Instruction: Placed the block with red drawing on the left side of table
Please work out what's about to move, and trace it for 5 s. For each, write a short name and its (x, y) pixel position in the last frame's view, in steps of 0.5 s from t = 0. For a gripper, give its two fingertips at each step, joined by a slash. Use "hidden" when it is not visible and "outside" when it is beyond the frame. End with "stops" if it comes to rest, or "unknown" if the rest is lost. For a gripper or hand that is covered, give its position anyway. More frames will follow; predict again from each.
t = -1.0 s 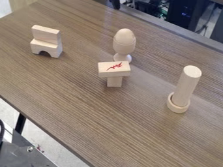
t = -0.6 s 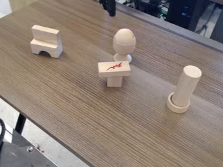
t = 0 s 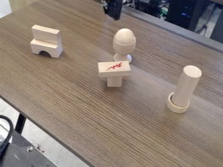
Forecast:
wooden block with red drawing: (114, 69) (114, 69) (114, 69) (114, 69) (114, 69) (114, 66) (114, 54) (114, 41) (105, 26) (99, 17) (96, 25)
black robot gripper: (115, 19)/(109, 10) (118, 43)/(117, 26) (119, 61)/(118, 42) (116, 74)/(116, 53) (113, 80)/(113, 59) (114, 80)/(114, 61) (112, 66)/(113, 50) (110, 52)/(113, 40) (99, 36)/(107, 25) (91, 25)/(105, 16) (88, 31)/(104, 26)

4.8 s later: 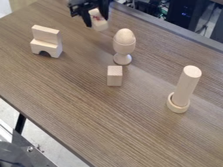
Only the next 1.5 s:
wooden block with red drawing: (97, 20) (95, 34) (96, 37) (97, 37)
black robot gripper: (89, 27)/(105, 20) (87, 39)/(103, 37) (87, 41)/(108, 39) (85, 35)/(109, 32)

